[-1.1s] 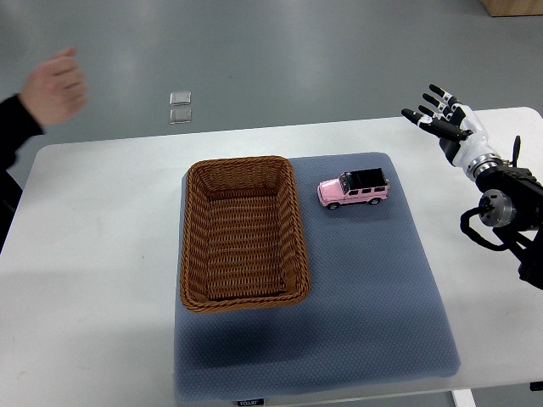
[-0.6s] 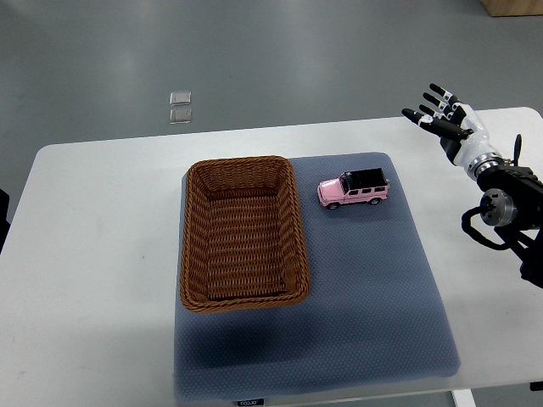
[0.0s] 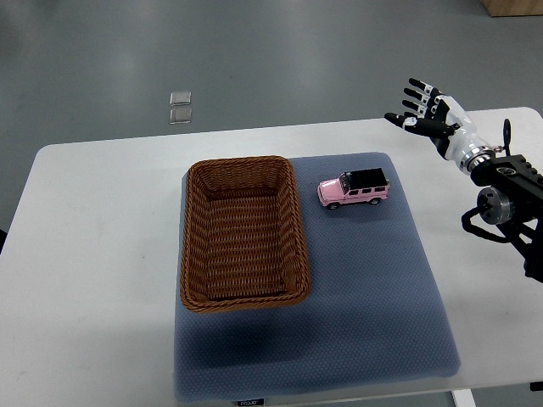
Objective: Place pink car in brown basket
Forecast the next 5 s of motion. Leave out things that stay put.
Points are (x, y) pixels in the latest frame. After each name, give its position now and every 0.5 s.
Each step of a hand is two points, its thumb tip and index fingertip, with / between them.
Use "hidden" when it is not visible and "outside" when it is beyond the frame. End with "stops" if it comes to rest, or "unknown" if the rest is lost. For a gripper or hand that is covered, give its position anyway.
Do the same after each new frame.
pink toy car: (354, 188) (354, 188) (354, 188) (354, 188) (355, 187) (350, 161) (324, 140) (288, 170) (251, 200) (243, 207) (243, 207)
right white and black robot hand: (386, 116)/(411, 81) (352, 149)/(353, 93) (340, 186)/(314, 134) (355, 203)/(321, 160) (368, 201)/(337, 170) (363, 175)/(336, 144) (337, 149)/(309, 113) (302, 166)/(265, 125) (266, 183)/(222, 137) (288, 145)/(274, 98) (356, 107)/(377, 79)

